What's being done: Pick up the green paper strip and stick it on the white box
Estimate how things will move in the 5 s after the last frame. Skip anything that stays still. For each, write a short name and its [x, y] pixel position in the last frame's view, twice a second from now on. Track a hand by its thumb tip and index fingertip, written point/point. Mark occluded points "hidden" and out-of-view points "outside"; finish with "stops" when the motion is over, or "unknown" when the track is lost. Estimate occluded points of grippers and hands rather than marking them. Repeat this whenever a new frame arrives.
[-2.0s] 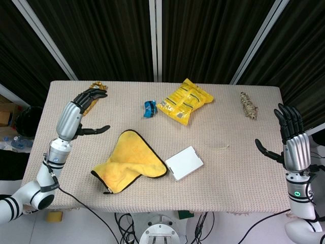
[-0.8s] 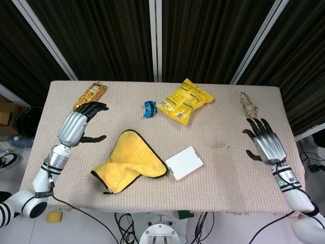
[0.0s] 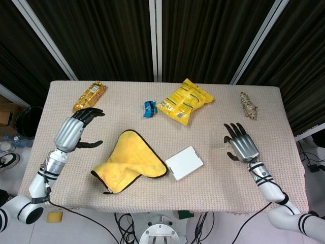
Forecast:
green paper strip: [220, 148] [220, 148] [220, 148] [220, 148] [220, 148] [221, 148] [216, 149] [201, 153] [190, 157] [186, 159] [188, 161]
left robot hand: [103, 142]/[105, 114] [101, 142]/[104, 115] [101, 142]/[104, 115] [101, 142]/[104, 115] [101, 143]/[104, 116] [101, 144]/[104, 117] [99, 143]/[102, 116] [94, 141]/[95, 114] [89, 140]/[90, 113] stops
right robot hand: [227, 152]/[225, 142] [224, 151]/[221, 144] [222, 151]/[221, 145] [221, 150]/[220, 145] [220, 150]/[220, 146] [220, 148]/[220, 146] [215, 150]/[215, 148] [202, 154]/[201, 152] [191, 157]/[190, 155] [187, 159]/[186, 156] [188, 161]/[186, 158]

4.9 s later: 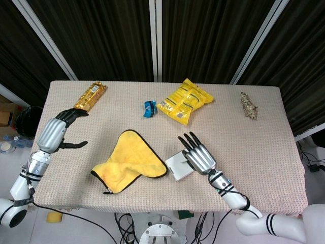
right robot hand: [187, 161]/[186, 158] [189, 163]/[186, 158] [195, 164]/[190, 156] [198, 166]/[192, 153] [197, 165]/[191, 150] [199, 166]/[194, 155] stops

